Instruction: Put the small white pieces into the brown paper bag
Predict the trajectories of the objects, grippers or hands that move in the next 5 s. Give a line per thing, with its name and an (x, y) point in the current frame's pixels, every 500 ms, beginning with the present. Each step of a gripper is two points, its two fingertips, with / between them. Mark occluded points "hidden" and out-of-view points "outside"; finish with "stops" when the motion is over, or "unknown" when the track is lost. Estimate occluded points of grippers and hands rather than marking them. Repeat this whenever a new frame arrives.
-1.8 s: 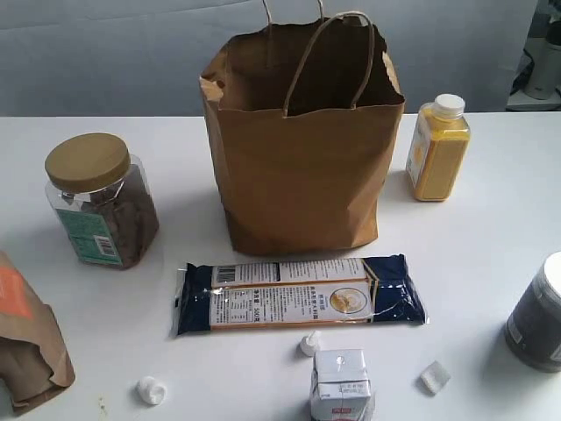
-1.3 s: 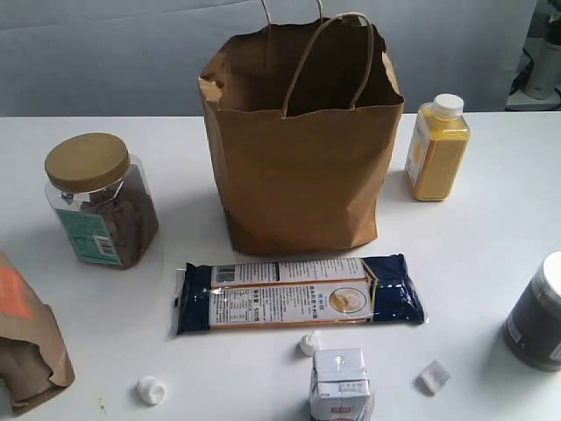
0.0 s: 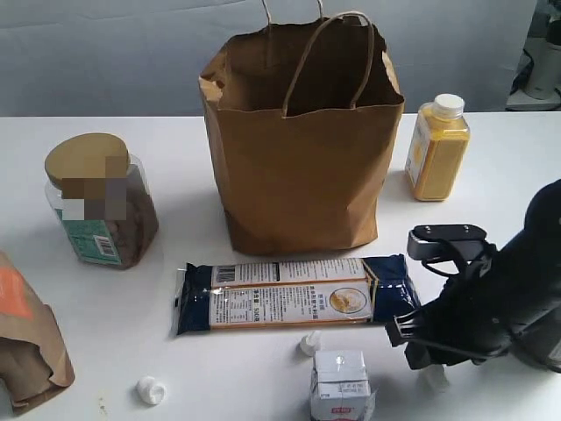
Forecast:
small white cube-like piece: (434, 377) hidden hidden hidden (471, 218) hidden (320, 12) hidden hidden hidden hidden
robot's right gripper: (411, 363)/(445, 358) (423, 366)/(458, 358) (436, 386)/(468, 378) (452, 383)/(454, 382) (452, 247)/(453, 247) outside outside outside outside (347, 198)/(347, 198) (182, 392)/(210, 361)

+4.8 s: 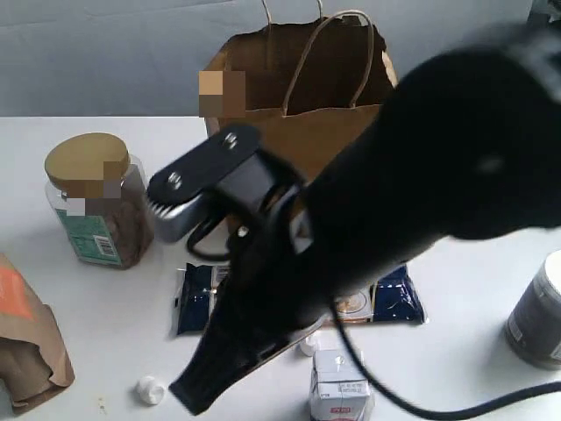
small white round piece: (152, 390) hidden (152, 390) (156, 390) hidden hidden hidden (342, 33) (343, 74) hidden hidden
robot's right gripper: (226, 334)/(227, 333) (132, 401)/(174, 364) (130, 412)/(168, 378) (154, 393)/(157, 389) (96, 321)/(99, 318) outside outside (321, 9)/(361, 0) (308, 17)/(362, 5) (456, 22)/(456, 22) (433, 227)/(433, 227)

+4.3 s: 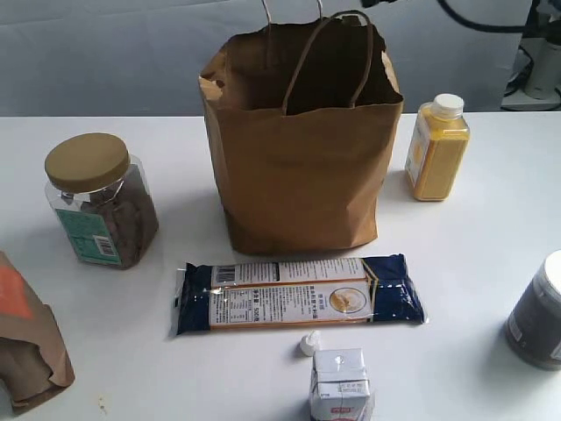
small white pointed piece: (310, 343) (310, 343) (310, 343) (310, 343) (310, 343) (311, 342) (311, 327) (302, 230) (328, 65) hidden hidden
robot's right gripper: outside (480, 150)/(480, 150) (348, 260)/(348, 260) (301, 322)/(336, 305) (300, 342)/(336, 326) (304, 346)/(323, 337) (307, 329)/(310, 328) (300, 228)/(304, 226) (339, 63)/(343, 62) outside (325, 30)/(358, 27)

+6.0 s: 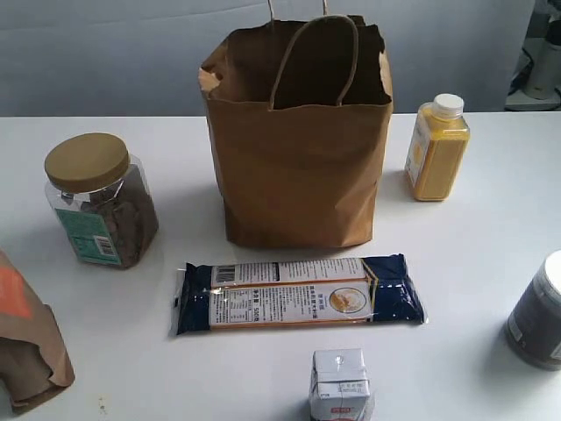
robot's right gripper: outside (526, 90)/(526, 90) outside outside outside outside outside outside stops

